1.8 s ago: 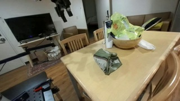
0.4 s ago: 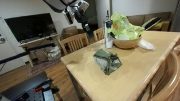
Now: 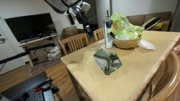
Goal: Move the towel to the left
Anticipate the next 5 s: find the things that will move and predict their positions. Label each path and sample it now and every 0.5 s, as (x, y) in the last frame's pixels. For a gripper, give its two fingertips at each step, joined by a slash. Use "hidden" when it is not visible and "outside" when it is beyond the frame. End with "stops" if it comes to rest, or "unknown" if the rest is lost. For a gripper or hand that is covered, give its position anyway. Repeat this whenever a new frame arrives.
green patterned towel: (108, 61) (108, 61) (108, 61) (108, 61) (108, 61) (108, 61) (108, 63) (109, 64) (109, 64) (109, 63) (107, 56)
gripper: (90, 32)/(90, 37) (89, 38)/(89, 38) (96, 44)/(98, 40) (104, 50)/(106, 45) (100, 55)/(104, 51) (97, 56)/(102, 51) (101, 58)/(106, 53) (104, 63)/(109, 57) (105, 64)/(111, 59) (107, 63)/(110, 61) (107, 55)/(109, 54)

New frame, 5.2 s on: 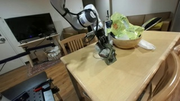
green patterned towel: (106, 53) (105, 51) (104, 51) (100, 50) (96, 50) (92, 49) (89, 49) (86, 50) (85, 52) stops
gripper: (106, 50)/(108, 49) (105, 47)/(106, 46) (105, 48)/(106, 47) (100, 46)/(101, 45) (96, 48)/(97, 47) (92, 47)/(93, 46) (90, 46)/(90, 46) (86, 48)/(86, 47) (85, 49)/(86, 47) (84, 50)/(86, 48) (85, 42)/(86, 40)

